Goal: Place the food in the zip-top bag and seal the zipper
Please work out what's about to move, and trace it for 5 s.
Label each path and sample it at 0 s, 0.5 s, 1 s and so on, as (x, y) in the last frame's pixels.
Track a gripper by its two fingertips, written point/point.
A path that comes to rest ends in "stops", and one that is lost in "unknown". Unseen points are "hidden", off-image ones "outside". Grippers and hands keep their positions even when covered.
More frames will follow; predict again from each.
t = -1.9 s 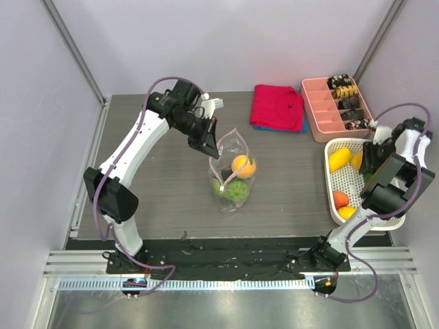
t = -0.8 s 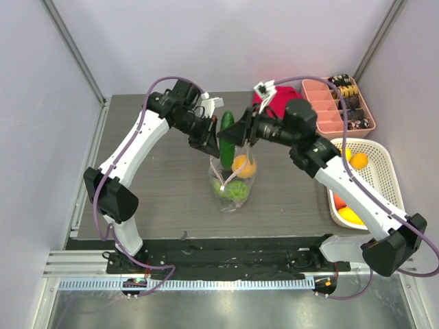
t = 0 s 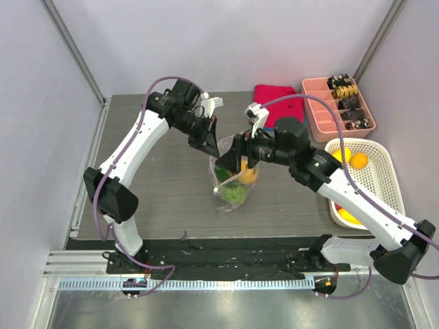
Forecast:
clear zip-top bag: (233, 173) (233, 172) (233, 170) (232, 165) (231, 171) (229, 171) (222, 173) stops
green cucumber: (225, 174) (226, 178) (227, 176) (232, 172) (232, 185) (231, 186) (224, 188) stops
large orange: (247, 173) (245, 171) (245, 170) (244, 165) (246, 175) (241, 174) (227, 172) (220, 169) (225, 167) stops
pale green cabbage: (226, 188) (226, 188) (226, 187) (224, 186) (224, 193) (219, 193) (205, 194) (199, 194) (203, 191) stops
round green fruit: (235, 193) (235, 193) (235, 192) (234, 191) (234, 199) (232, 200) (222, 201) (220, 200) (226, 198) stops
grey toy fish: hidden hidden hidden (219, 176) (219, 186) (217, 185) (207, 184) (203, 182) (208, 178) stops
robot's left gripper: (219, 156)/(219, 156) (219, 155)/(219, 155) (218, 155)/(218, 155) (215, 132)/(215, 132) (209, 150)/(214, 151) (200, 152)/(208, 155) (215, 151)/(215, 151) (219, 149)/(219, 149) (214, 153)/(214, 153) stops
robot's right gripper: (216, 162)/(230, 151) (240, 153)/(256, 148) (244, 162)/(244, 161) (250, 150)/(250, 150) (244, 155)/(244, 155) (246, 153)/(246, 153) (241, 152)/(241, 152) (252, 139)/(257, 140) (308, 141)/(327, 138) (354, 199)/(373, 193) (352, 220)/(368, 210)

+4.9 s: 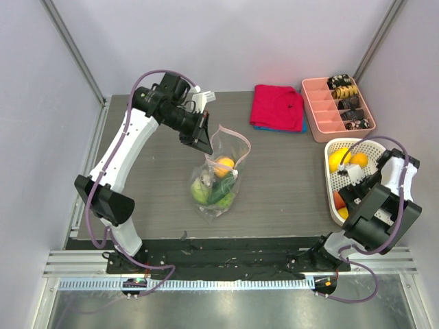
yellow mango: (352, 215) (352, 213) (374, 197) (315, 132) (257, 106) (229, 139) (224, 167) (224, 164) stops
red-orange peach: (340, 199) (340, 194) (340, 195) (340, 193) (341, 193) hidden (342, 193) (342, 193) (342, 193) (342, 193) (347, 189)
robot's right gripper: (351, 221)/(368, 211) (349, 215)/(364, 205) (365, 200)/(375, 193) (319, 131)/(330, 127) (259, 96)/(268, 98) (224, 137)/(235, 138) (220, 148)/(238, 144) (296, 135)/(317, 134) (343, 177)/(364, 179) (339, 191)/(358, 193) (338, 194)/(354, 196)

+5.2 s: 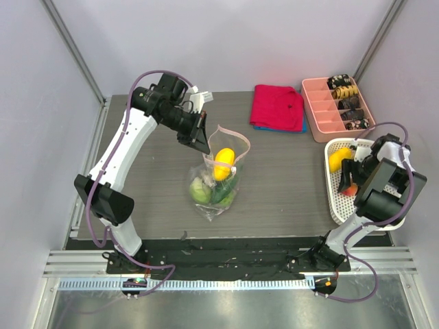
red-orange peach: (349, 188) (307, 144) (237, 138) (224, 161) (223, 161) (223, 161) stops
small orange: hidden (359, 160) hidden (359, 160) (359, 160) (359, 160) (359, 160) (358, 158) (316, 127) (275, 114) (244, 128)
robot's right gripper: (340, 191)/(355, 193) (299, 124)/(311, 119) (227, 148)/(235, 139) (225, 156)/(238, 139) (321, 126)/(342, 126) (360, 153)/(381, 154) (356, 161)/(376, 162) (348, 161)/(367, 164) (342, 140)/(355, 143) (244, 130)/(252, 123) (216, 155)/(224, 145)

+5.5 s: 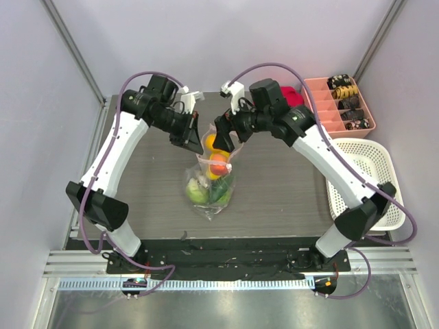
clear zip-top bag: (213, 173) (211, 172) (211, 171) (209, 186) (208, 191) (207, 186) (209, 186) (209, 186) (208, 184) (205, 182) (198, 181)
green cucumber: (220, 188) (216, 190) (211, 190) (214, 202) (216, 194) (216, 179) (217, 178) (217, 178) (217, 177) (215, 175) (209, 176)
yellow mango: (217, 164) (214, 165) (209, 167) (203, 183) (205, 176) (209, 157) (209, 156) (209, 156) (207, 154) (197, 153) (177, 157)
red-orange peach: (218, 164) (217, 166) (217, 172) (223, 190) (226, 184) (230, 172) (233, 175) (233, 175) (232, 172) (227, 168) (215, 167)
small orange: (214, 143) (212, 144) (210, 145) (208, 165) (208, 178) hidden (220, 165) (220, 165) (219, 163) (211, 162) (196, 168)
large orange: hidden hidden hidden hidden (193, 185) (194, 176) (194, 175) (194, 175) (193, 175) (189, 176) (179, 183)
pale green cabbage: (198, 192) (196, 192) (195, 192) (197, 211) (196, 216) (195, 209) (196, 210) (196, 210) (197, 209) (198, 208) (201, 209)
round green fruit: (221, 196) (219, 197) (217, 198) (217, 208) (216, 206) (217, 198) (218, 198) (218, 198) (219, 197) (219, 195) (217, 192)
grey toy fish: (202, 180) (199, 181) (195, 183) (195, 204) (196, 202) (196, 189) (197, 189) (197, 189) (197, 188) (197, 188) (194, 193)
robot's left gripper: (203, 152)/(203, 152) (201, 153)/(201, 153) (198, 154)/(199, 154) (207, 160)/(207, 161) (192, 154)/(207, 167) (180, 159)/(194, 181) (183, 155)/(198, 174) (180, 156)/(196, 171) (181, 156)/(196, 170) (180, 150)/(195, 165) (178, 138)/(191, 162)
robot's right gripper: (214, 145)/(229, 129) (236, 137)/(253, 130) (236, 141)/(236, 141) (217, 133)/(217, 133) (212, 148)/(212, 148) (215, 153)/(222, 148) (234, 145)/(246, 142) (237, 164)/(248, 159) (243, 168)/(243, 168) (237, 146)/(237, 146) (220, 144)/(220, 144)

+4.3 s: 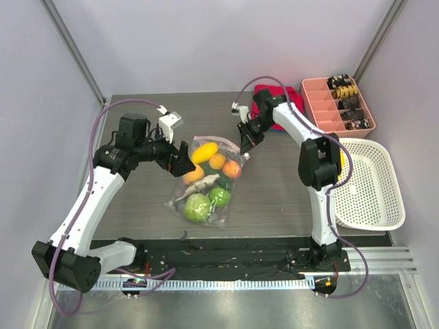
clear zip-top bag: (208, 182) (199, 180) (198, 187) (201, 190) (198, 192) (198, 192) (197, 192) (197, 189) (200, 189) stops
green cucumber: (217, 175) (210, 175) (206, 180) (207, 180) (201, 185) (200, 185) (200, 185) (201, 183) (204, 187) stops
yellow mango: (204, 153) (181, 152) (176, 176) (180, 180) (175, 188) (175, 188) (175, 188) (173, 184) (177, 175) (177, 177) (178, 183)
red-orange peach: (231, 169) (217, 165) (217, 178) (221, 182) (216, 184) (215, 185) (215, 185) (215, 185) (217, 187) stops
small orange: (217, 161) (198, 163) (199, 185) (203, 188) (198, 192) (197, 192) (197, 192) (196, 190) (197, 189) (197, 189) (200, 192)
large orange: (193, 174) (181, 180) (178, 190) (182, 192) (177, 197) (176, 197) (176, 196) (176, 194) (179, 187) (179, 188) (180, 193)
pale green cabbage: (198, 208) (200, 208) (202, 212) stops
grey toy fish: (198, 186) (195, 190) (195, 202) (201, 205) (200, 207) (199, 207) (199, 207) (198, 206) (196, 203) (197, 204) (200, 207)
robot's left gripper: (180, 153)/(195, 167) (179, 138)/(193, 160) (188, 139)/(198, 166) (199, 166)/(199, 167) (192, 174)/(192, 174) (192, 175)/(192, 175) (192, 176)/(192, 176) (197, 154)/(202, 167) (221, 156)/(224, 173) (227, 166)/(227, 170) (214, 168)/(215, 169)
robot's right gripper: (241, 154)/(241, 154) (218, 145)/(218, 144) (217, 155)/(217, 155) (222, 160)/(222, 160) (239, 179)/(246, 152) (228, 176)/(234, 153) (221, 168)/(222, 162) (222, 166)/(222, 166) (222, 168)/(222, 168) (223, 170)/(223, 170) (226, 171)/(226, 171)

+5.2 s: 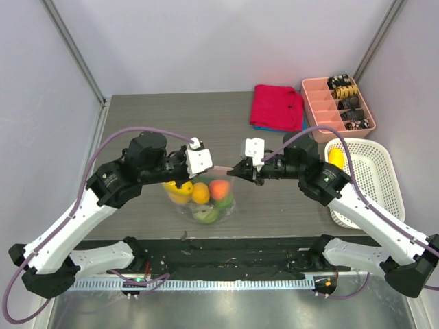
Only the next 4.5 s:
clear zip-top bag: (200, 193) (204, 191) (207, 191) (211, 189) (216, 188) (217, 191) (216, 192) (209, 168) (201, 119) (207, 171)
green cucumber: (207, 186) (209, 184) (211, 183) (214, 181) (219, 179) (220, 183) (221, 184) (218, 171) hidden (200, 182)
yellow mango: (178, 185) (182, 184) (186, 182) (191, 176) (197, 167) (197, 174) (196, 180) (190, 163) (186, 127) (193, 183)
red-orange peach: (219, 189) (223, 186) (227, 185) (229, 186) (230, 187) (232, 190) (234, 189) (231, 163) (221, 115) (224, 172)
small orange: (200, 193) (204, 191) (209, 191) (210, 187) (212, 183) (213, 187) (215, 190) (212, 168) (206, 112) hidden
large orange: (180, 194) (182, 194) (186, 194) (191, 188) (197, 181) (197, 185) (196, 189) (193, 185) hidden (188, 178)
pale green cabbage: (206, 212) (208, 212) (212, 211) (213, 211) (213, 210) (216, 212) (219, 212) (219, 204) hidden (215, 149)
round green fruit: (223, 199) (226, 198) (230, 198) (231, 199) (231, 203) (234, 204) (238, 201) (235, 188) hidden hidden
grey toy fish: (201, 208) (204, 206) (210, 205) (210, 202) (208, 199) (211, 203) (214, 205) (213, 194) hidden hidden
robot's left gripper: (206, 167)/(207, 168) (179, 167)/(180, 168) (154, 176)/(155, 177) (159, 163)/(170, 187) (199, 147)/(208, 171) (207, 151)/(210, 176) (212, 174)/(212, 174) (207, 140)/(207, 140) (204, 123)/(204, 123) (216, 182)/(217, 183)
robot's right gripper: (228, 171)/(228, 171) (234, 166)/(234, 166) (238, 165)/(238, 165) (239, 165)/(239, 165) (239, 168)/(239, 167) (240, 172)/(240, 172) (243, 175)/(243, 175) (245, 178)/(257, 150) (249, 171)/(266, 147) (252, 175)/(270, 153)

